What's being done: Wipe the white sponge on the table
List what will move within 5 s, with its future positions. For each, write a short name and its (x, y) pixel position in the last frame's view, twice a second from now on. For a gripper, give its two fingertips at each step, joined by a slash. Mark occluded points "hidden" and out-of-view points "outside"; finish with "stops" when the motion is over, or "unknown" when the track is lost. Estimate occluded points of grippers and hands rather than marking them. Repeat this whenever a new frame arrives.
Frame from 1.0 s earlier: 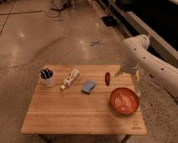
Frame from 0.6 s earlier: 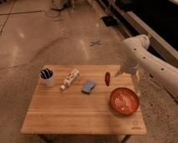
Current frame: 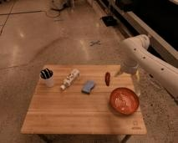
blue sponge: (88, 87) (88, 87) (88, 87) (88, 87) (88, 87) (88, 87) (88, 87) (88, 87) (88, 87) (89, 87) (92, 86)
robot's right gripper: (134, 81)/(114, 76) (134, 81)/(114, 76) (134, 81)/(114, 76) (120, 78)/(101, 73) (106, 74)/(88, 69) (97, 77)/(80, 74) (95, 80)/(79, 77) (95, 78)/(80, 75) (94, 83)/(79, 79) (94, 84)/(83, 81) (94, 83)/(93, 82)

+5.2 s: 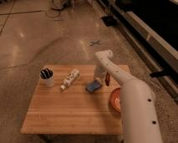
blue sponge: (94, 86) (96, 82) (92, 82) (92, 87) (97, 87) (92, 83) (87, 86) (85, 91) (95, 93) (93, 89) (85, 89)
robot's right gripper: (98, 82)/(97, 82) (100, 75)/(100, 75) (93, 76)/(92, 76) (94, 82)/(93, 82) (100, 81)/(99, 81) (93, 77)/(92, 76) (86, 79)/(85, 79) (88, 85)/(87, 85) (98, 86)/(97, 86) (94, 81)/(93, 81) (86, 81)/(85, 81)

